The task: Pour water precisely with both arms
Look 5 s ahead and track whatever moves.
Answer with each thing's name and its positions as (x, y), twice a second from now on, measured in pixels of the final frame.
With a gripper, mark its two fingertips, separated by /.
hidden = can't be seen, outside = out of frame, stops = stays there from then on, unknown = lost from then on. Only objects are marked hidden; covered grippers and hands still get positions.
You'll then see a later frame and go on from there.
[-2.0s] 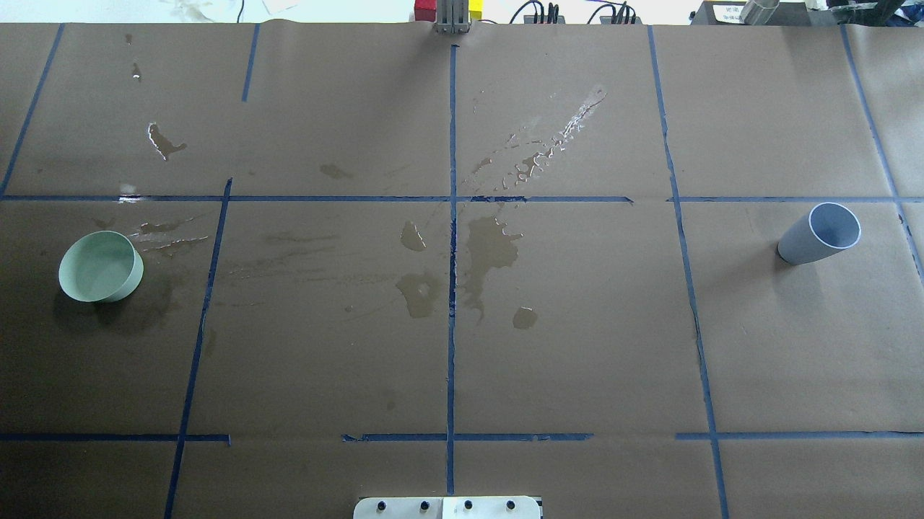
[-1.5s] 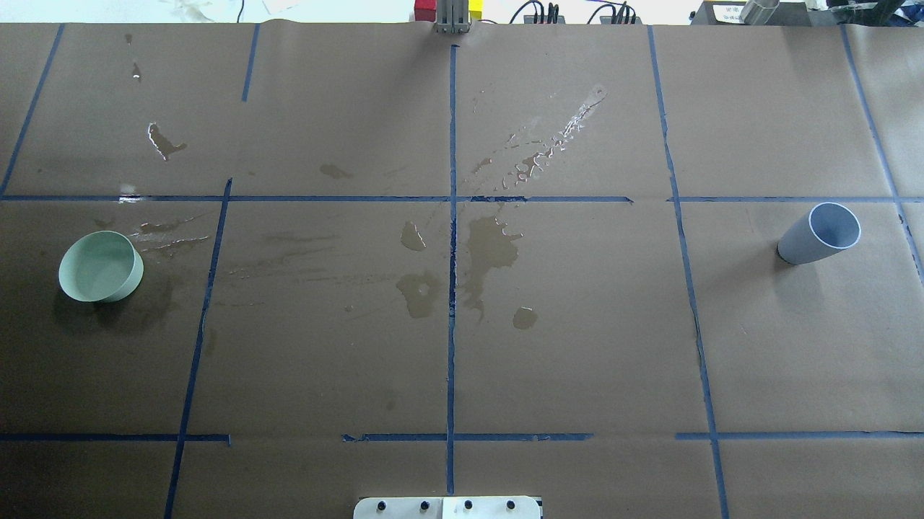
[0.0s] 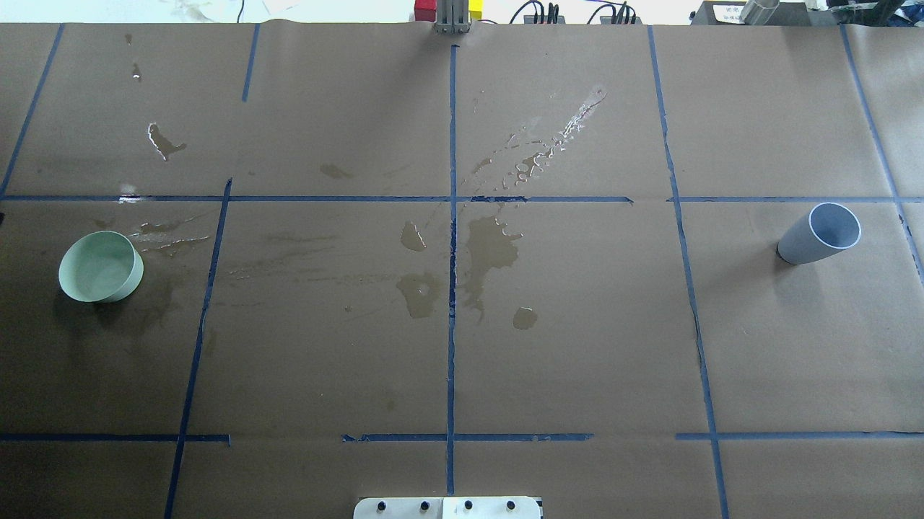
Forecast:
pale green bowl: (101, 267) (101, 267) (101, 267) (98, 270) (115, 261) (148, 236) (354, 236) (428, 243) (450, 262) stops
robot's left gripper: outside (21, 257)/(74, 252) (47, 275)/(89, 272) (76, 276)/(79, 276) (93, 266)/(94, 266) (185, 234)/(187, 233) (324, 252)/(325, 251) (403, 264)/(404, 264) (417, 277)/(419, 276) (418, 279)/(425, 277) (389, 278)/(438, 262)

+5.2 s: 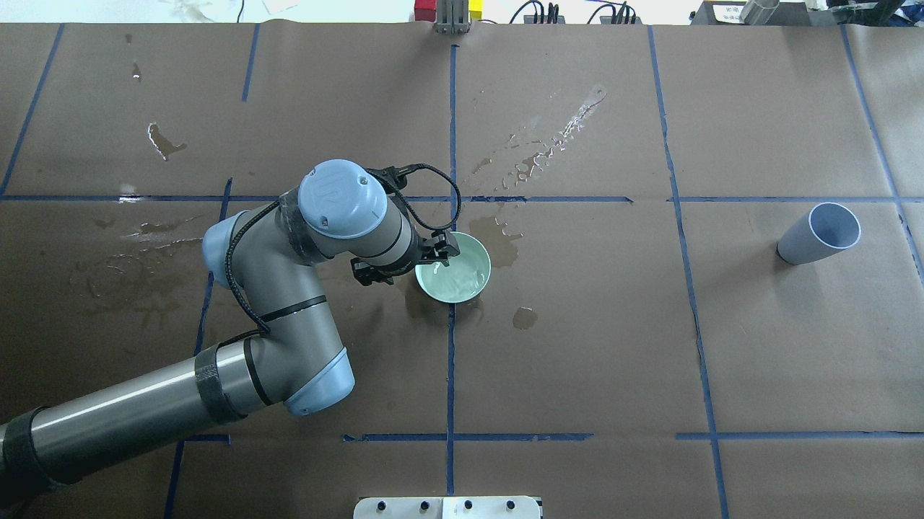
robot's left gripper: (373, 270)/(424, 254) (287, 249)/(343, 239) (235, 249)/(292, 245) stops
robot's right gripper: outside outside outside (885, 232)/outside (841, 257)/(895, 249) (799, 277)/(851, 270) (803, 279)/(853, 271) (802, 269)/(855, 262) (796, 258)/(848, 252) (790, 253)/(841, 246) (784, 249)/(836, 243)

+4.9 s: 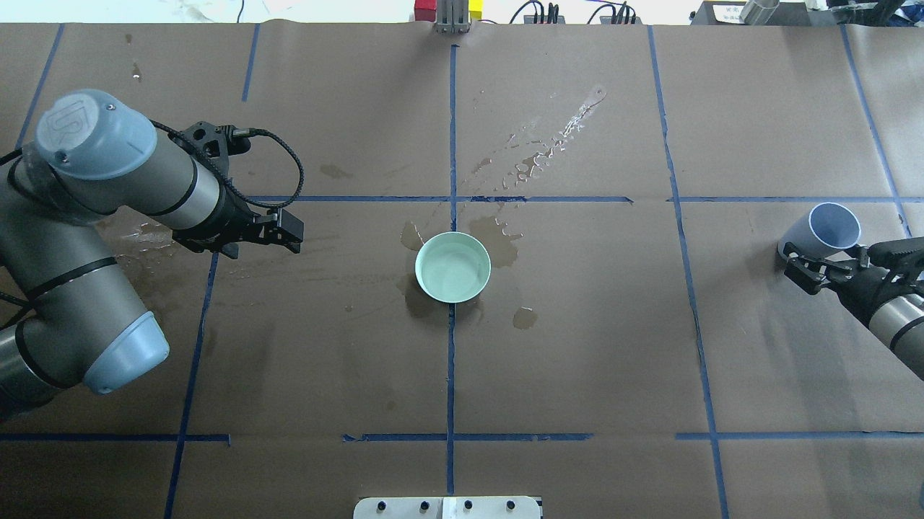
tall blue cup: (820, 234) (820, 234) (820, 234) (820, 234) (809, 225) (813, 222) (796, 211) (769, 197) (722, 176) (641, 162) (551, 196)
robot's right gripper: (787, 250)/(838, 244) (782, 249)/(834, 241) (783, 248)/(835, 240) (786, 243)/(838, 235) (774, 232)/(822, 225) (779, 229)/(823, 223) (765, 219)/(810, 210) (731, 208)/(777, 193) (691, 192)/(737, 170) (620, 183)/(666, 159) (539, 214)/(581, 188)

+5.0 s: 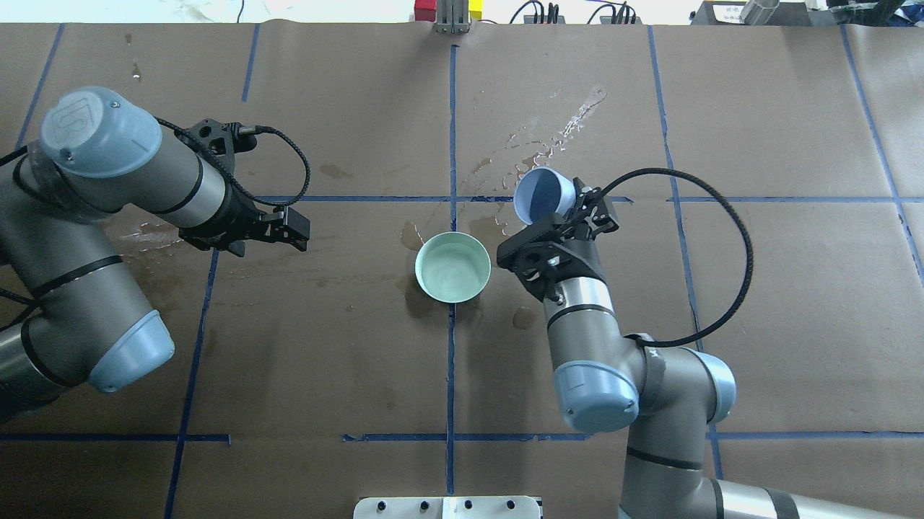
tall blue cup: (547, 198) (524, 219) (521, 222) (523, 221) (523, 219) (522, 219) (520, 218) (516, 216) (508, 213) (503, 205) (504, 191)
robot's right gripper: (538, 216)/(579, 190) (512, 235)/(545, 209) (511, 235)/(531, 206) (517, 234)/(528, 204) (519, 233)/(525, 202) (520, 232)/(523, 201) (517, 232)/(521, 200) (514, 232)/(518, 200) (505, 229)/(510, 196) (495, 222)/(511, 186) (482, 208)/(522, 179)

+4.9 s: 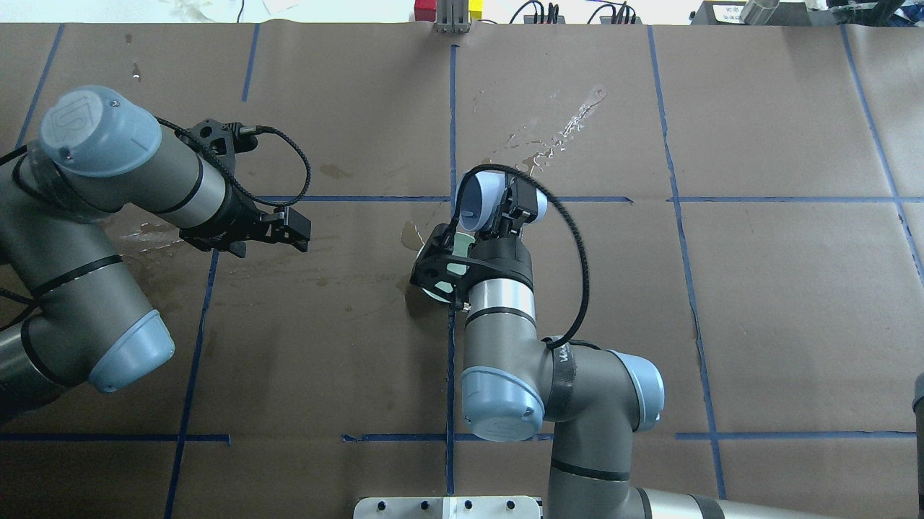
tall blue cup: (501, 200) (512, 170) (564, 163) (727, 184) (746, 190) (799, 209) (821, 219) (826, 223) (828, 225) (831, 228) (835, 232)
robot's right gripper: (483, 212)/(517, 180) (489, 194)/(538, 177) (576, 185)/(628, 176) (688, 199)/(739, 194) (744, 208)/(791, 204) (774, 215)/(820, 213) (789, 223)/(834, 221) (793, 226)/(837, 224) (789, 228)/(840, 226) (798, 230)/(849, 227) (813, 237)/(864, 235)

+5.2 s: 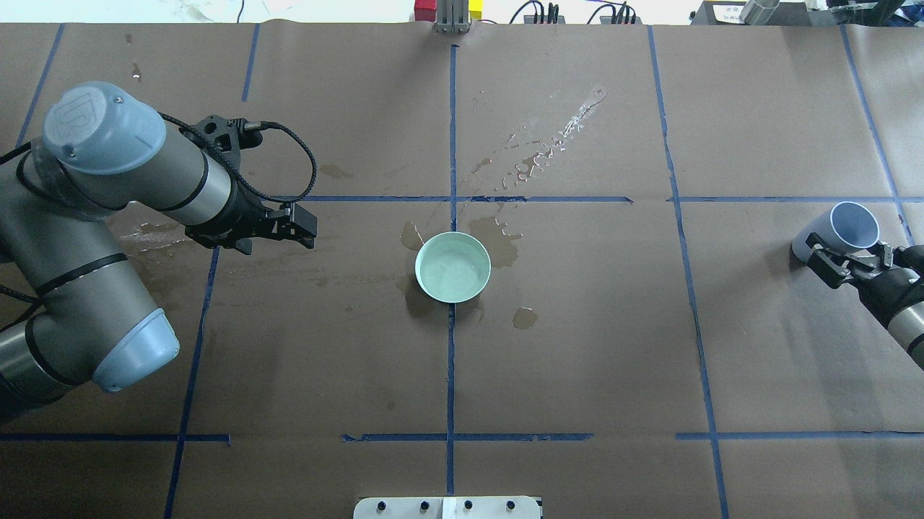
robot's left gripper: (252, 248)/(308, 243) (252, 248)/(309, 243) (253, 249)/(310, 243) (254, 250)/(311, 244) (255, 251)/(312, 244) (255, 251)/(312, 244) (256, 250)/(313, 244) (259, 249)/(316, 242) (261, 248)/(317, 242) (264, 252)/(320, 246) (299, 262)/(355, 253)
robot's right gripper: (811, 240)/(860, 238) (813, 255)/(861, 251) (825, 276)/(872, 270) (861, 298)/(907, 291) (897, 317)/outside outside outside outside outside outside outside

